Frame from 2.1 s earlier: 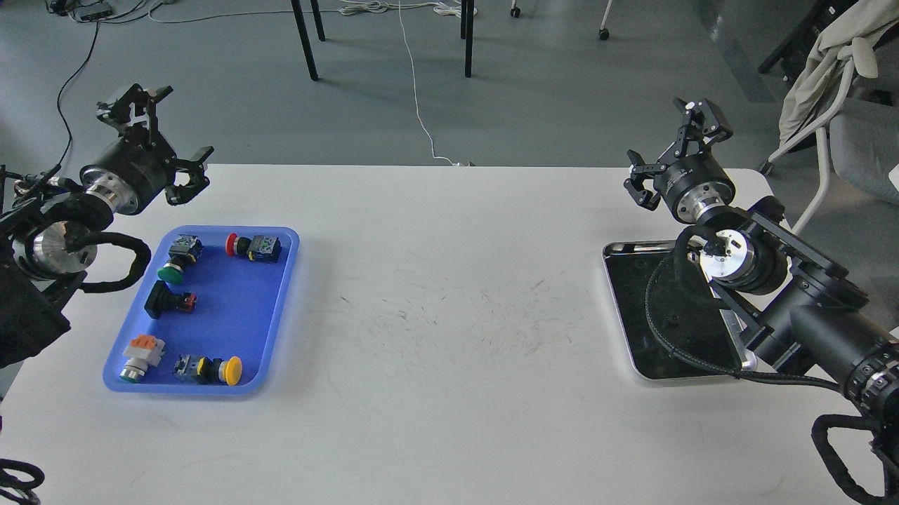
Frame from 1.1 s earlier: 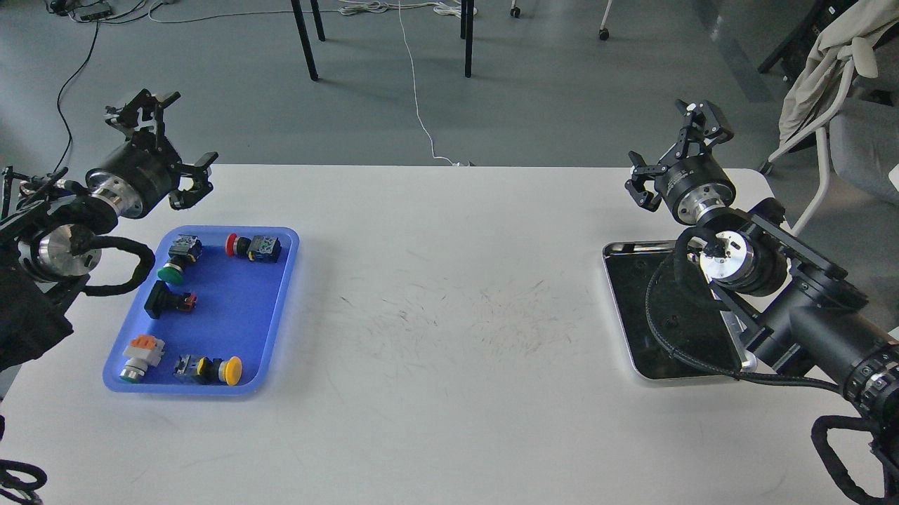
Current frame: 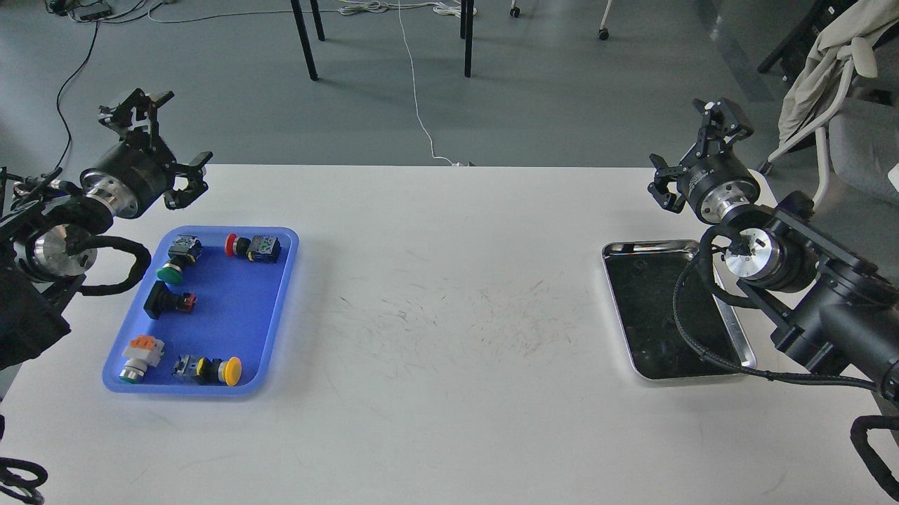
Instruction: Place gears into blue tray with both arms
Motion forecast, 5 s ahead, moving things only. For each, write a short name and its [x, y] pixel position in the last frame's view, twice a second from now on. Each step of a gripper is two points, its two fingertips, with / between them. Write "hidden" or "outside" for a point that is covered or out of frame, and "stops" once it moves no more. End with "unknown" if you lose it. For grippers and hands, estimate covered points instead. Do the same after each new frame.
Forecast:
robot's right gripper: [695, 102]/[654, 151] [711, 115]/[708, 173] [702, 104]/[723, 153] [669, 158]/[716, 175] [670, 236]/[717, 213] [662, 261]/[702, 233] [642, 277]/[677, 250] [637, 283]/[665, 262] [633, 274]/[658, 255] [632, 274]/[652, 259] [639, 273]/[653, 263]

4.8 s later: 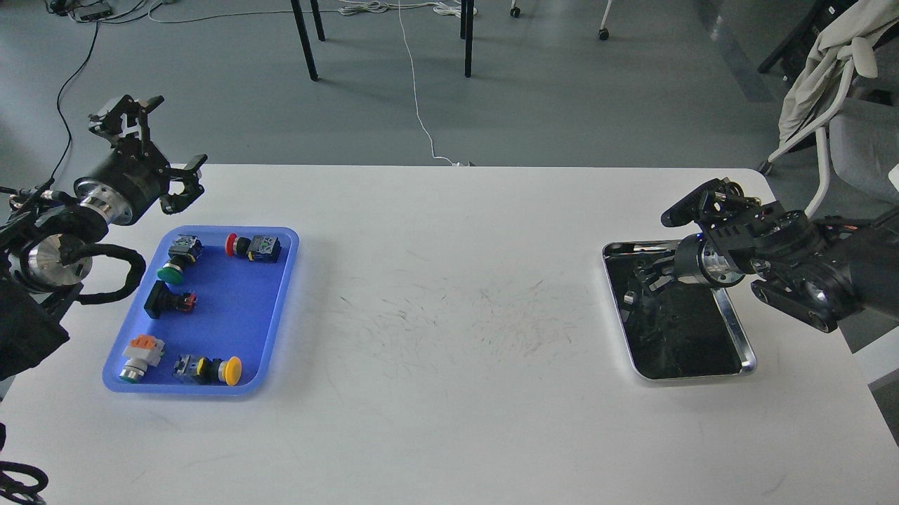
robot's right gripper: [639, 274]/[654, 263] [642, 267]/[648, 262] [642, 268]/[643, 267] [629, 267]/[639, 258] [639, 259]/[665, 241] [663, 275]/[689, 258] [666, 274]/[692, 259] [654, 276]/[679, 260] [650, 276]/[674, 260] [651, 280]/[669, 269] [661, 277]/[663, 275]

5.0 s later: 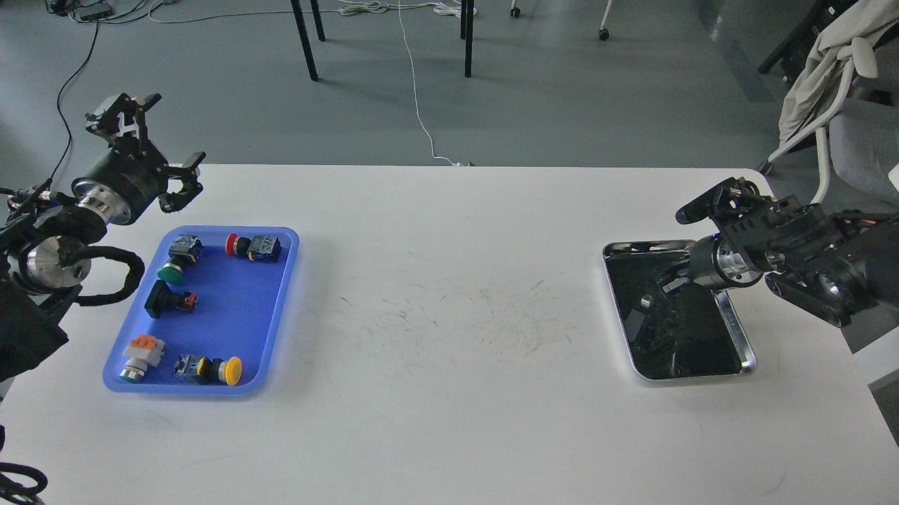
small black gear: [653, 276] [652, 274] [631, 222] [553, 204] [464, 221] [431, 244] [407, 272] [409, 322] [415, 345] [415, 336] [413, 334]
robot's left gripper: [153, 102]/[197, 153] [153, 101]/[197, 153] [148, 100]/[192, 152] [129, 95]/[175, 148] [91, 87]/[140, 141] [53, 78]/[106, 134] [46, 76]/[99, 133] [22, 72]/[79, 130] [9, 75]/[66, 133] [9, 78]/[66, 136] [0, 78]/[58, 137]
robot's right gripper: [661, 277]/[663, 275] [660, 271]/[661, 271] [634, 224]/[634, 224] [555, 206]/[556, 206] [459, 228]/[460, 228] [444, 247]/[444, 247] [407, 273]/[408, 273] [412, 325]/[412, 325] [421, 346]/[421, 346] [422, 341]/[425, 334] [413, 336]/[422, 320]

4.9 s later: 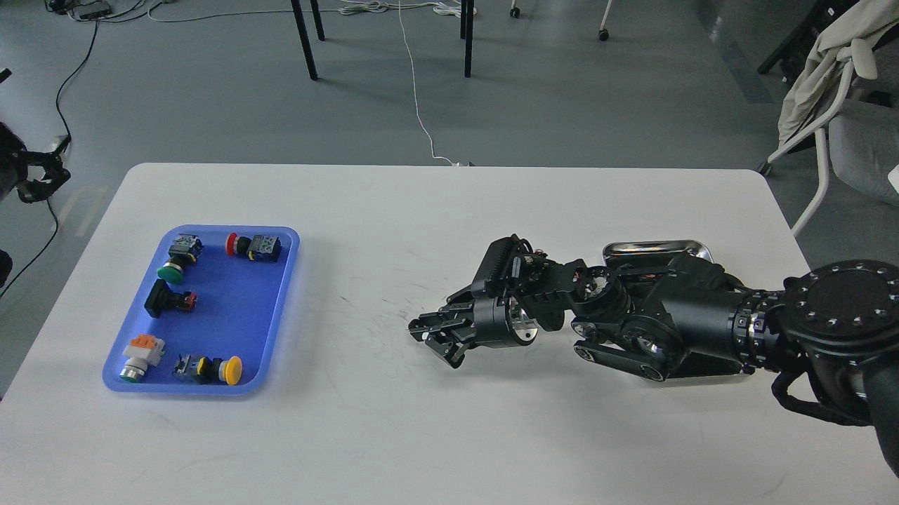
robot's left gripper: [1, 78]/[58, 137] [0, 82]/[57, 140] [11, 97]/[58, 157] [81, 91]/[108, 156] [188, 162]/[173, 214] [208, 132]/[205, 187] [240, 117]/[238, 165] [296, 188]/[271, 207] [335, 223]/[309, 228] [382, 285]/[352, 267] [386, 309]/[359, 274]
robot's right gripper: [415, 339]/[423, 323] [410, 336]/[427, 308] [381, 239]/[416, 215] [418, 127]/[458, 130] [566, 43]/[590, 77] [666, 3]/[669, 53] [779, 3]/[761, 60] [830, 26]/[801, 84] [841, 74]/[809, 129] [843, 89]/[812, 143] [840, 92]/[808, 145]

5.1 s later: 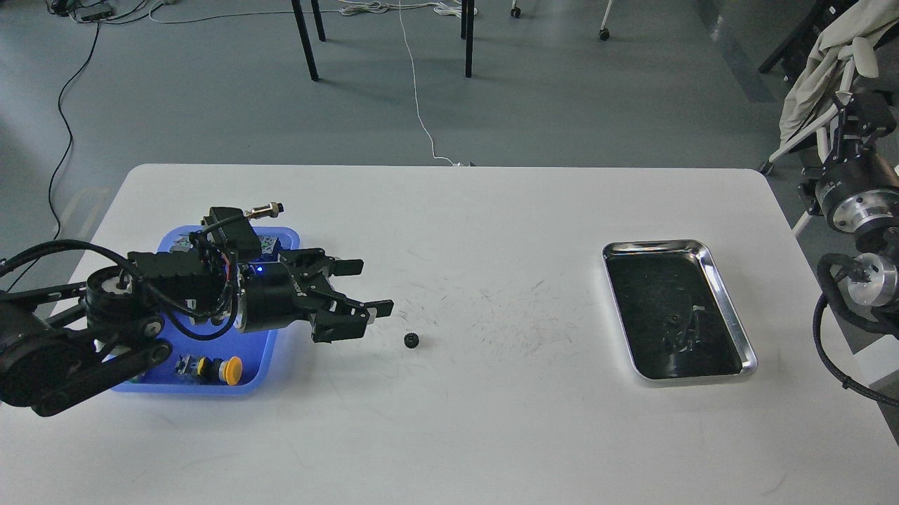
small black gear: [412, 339] [412, 339] [412, 339] [412, 339] [412, 339] [412, 339] [412, 339] [411, 340] [410, 340] [407, 341] [384, 338]
robot's left gripper: [392, 303]/[364, 267] [421, 312]/[395, 273] [427, 315]/[401, 279] [430, 333]/[405, 294] [428, 344]/[403, 306] [437, 345]/[416, 311] [429, 350]/[412, 320] [423, 351]/[411, 329] [417, 345]/[410, 332] [404, 349]/[401, 343] [381, 343]/[379, 339]
robot's right gripper: [839, 92]/[808, 146] [815, 96]/[784, 149] [766, 99]/[740, 150] [767, 84]/[738, 136] [782, 76]/[746, 128] [781, 79]/[746, 131] [781, 82]/[747, 134] [780, 84]/[747, 136] [779, 83]/[746, 135] [775, 87]/[744, 139] [772, 88]/[742, 140]

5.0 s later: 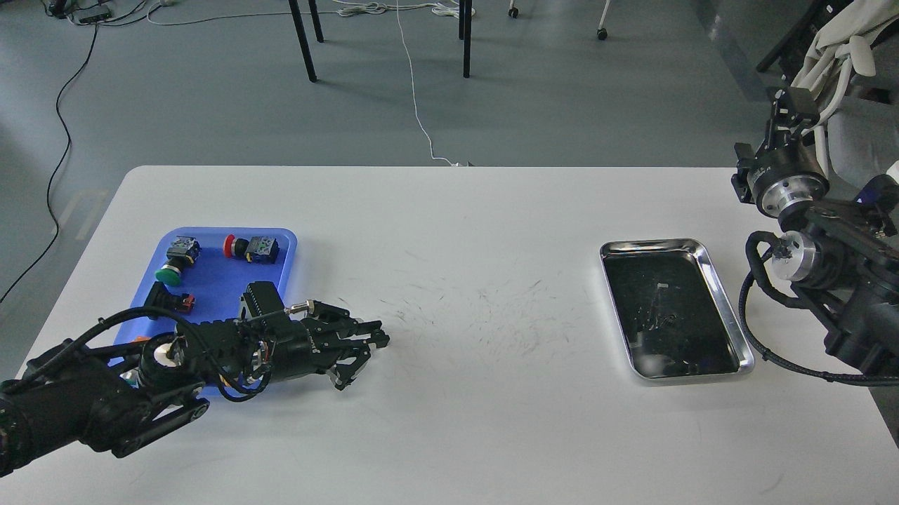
small black gear: [382, 338] [323, 278] [260, 258] [240, 278] [242, 282] [239, 283] [236, 290] stops
robot's left gripper: [377, 342]/[375, 337] [329, 282]/[326, 278] [269, 259]/[266, 254] [239, 275]/[235, 271] [243, 281]/[237, 276] [244, 284]/[234, 275] [242, 286]/[224, 270] [192, 211]/[161, 203] [144, 128]/[114, 138] [143, 99]/[126, 129] [139, 69]/[132, 113]
robot's right gripper: [772, 88]/[742, 140] [765, 89]/[735, 141] [759, 85]/[729, 137] [760, 82]/[730, 134] [758, 81]/[728, 134] [756, 81]/[726, 133] [757, 79]/[727, 132] [731, 86]/[708, 139] [717, 83]/[695, 137] [722, 89]/[704, 144] [720, 54]/[700, 111]

